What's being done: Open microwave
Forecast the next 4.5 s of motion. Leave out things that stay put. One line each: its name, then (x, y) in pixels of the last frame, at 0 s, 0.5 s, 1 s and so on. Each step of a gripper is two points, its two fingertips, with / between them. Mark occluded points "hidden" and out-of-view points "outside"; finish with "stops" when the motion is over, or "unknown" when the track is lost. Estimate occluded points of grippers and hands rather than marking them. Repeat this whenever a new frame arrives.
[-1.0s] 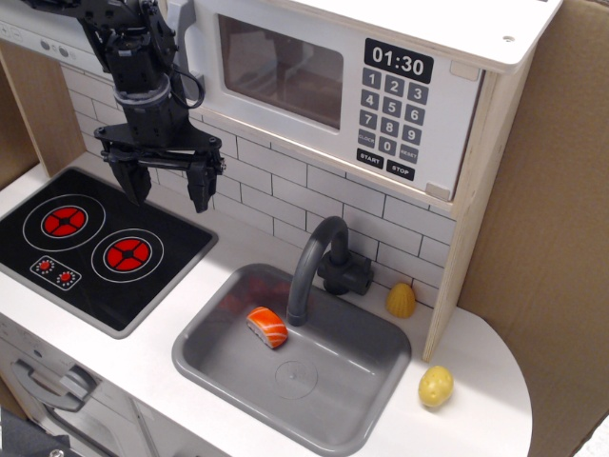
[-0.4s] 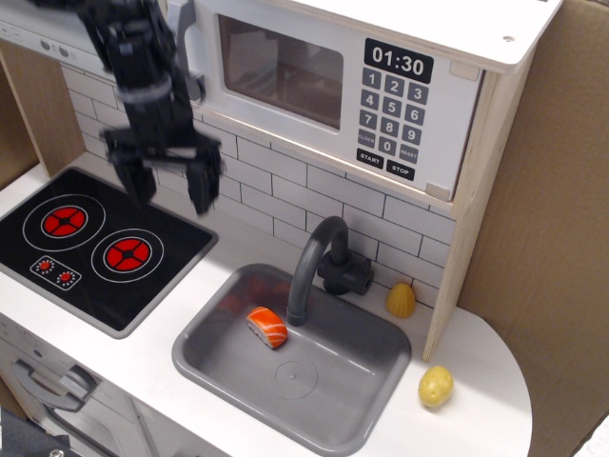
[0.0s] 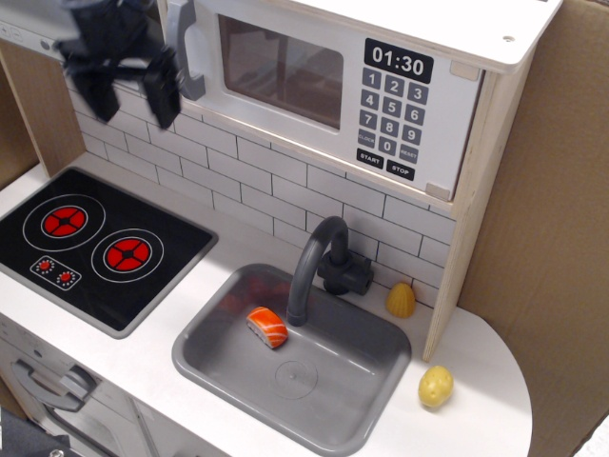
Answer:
white microwave door: (312, 84) (312, 84) (312, 84) (312, 84) (307, 88) (298, 99) (293, 106) (293, 106) (293, 106) (289, 111)
black robot gripper: (106, 121)/(166, 128) (119, 90)/(177, 98) (133, 58)/(189, 69) (157, 51)/(188, 59) (155, 64)/(177, 71) (118, 78)/(153, 83) (91, 81)/(137, 85) outside (131, 21)/(181, 19) (116, 72)/(179, 82)

